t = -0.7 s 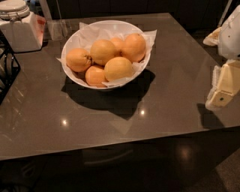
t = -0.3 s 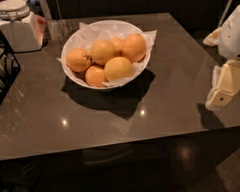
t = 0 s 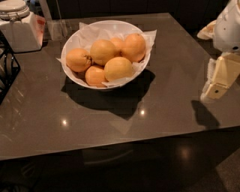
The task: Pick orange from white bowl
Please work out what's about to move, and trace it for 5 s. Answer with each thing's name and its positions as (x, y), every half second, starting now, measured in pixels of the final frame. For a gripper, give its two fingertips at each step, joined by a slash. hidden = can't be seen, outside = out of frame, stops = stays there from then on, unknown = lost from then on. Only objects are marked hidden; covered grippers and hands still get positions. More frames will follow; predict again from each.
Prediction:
robot gripper: (205, 100)/(199, 36) (190, 77)/(180, 21) (182, 66)/(171, 14) (178, 61)/(167, 10) (169, 57)/(158, 10) (158, 54)/(146, 12) (148, 56)/(137, 18) (143, 59)/(133, 24) (139, 59)/(131, 23) (136, 59)/(128, 22) (132, 59)/(126, 28)

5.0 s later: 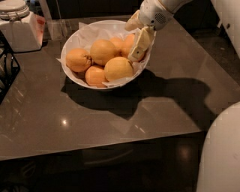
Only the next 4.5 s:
orange: (134, 48) (134, 48) (134, 48) (134, 48) (134, 47) (134, 47) (134, 47) (134, 45) (132, 41) (130, 38)
robot gripper: (132, 59)/(126, 28) (136, 59)/(130, 24) (138, 60)/(132, 25) (137, 61)/(132, 28) (134, 61)/(130, 32) (132, 60)/(131, 34) (131, 60)/(131, 35) (131, 58)/(131, 34) (130, 55)/(127, 28) (129, 53)/(125, 24)

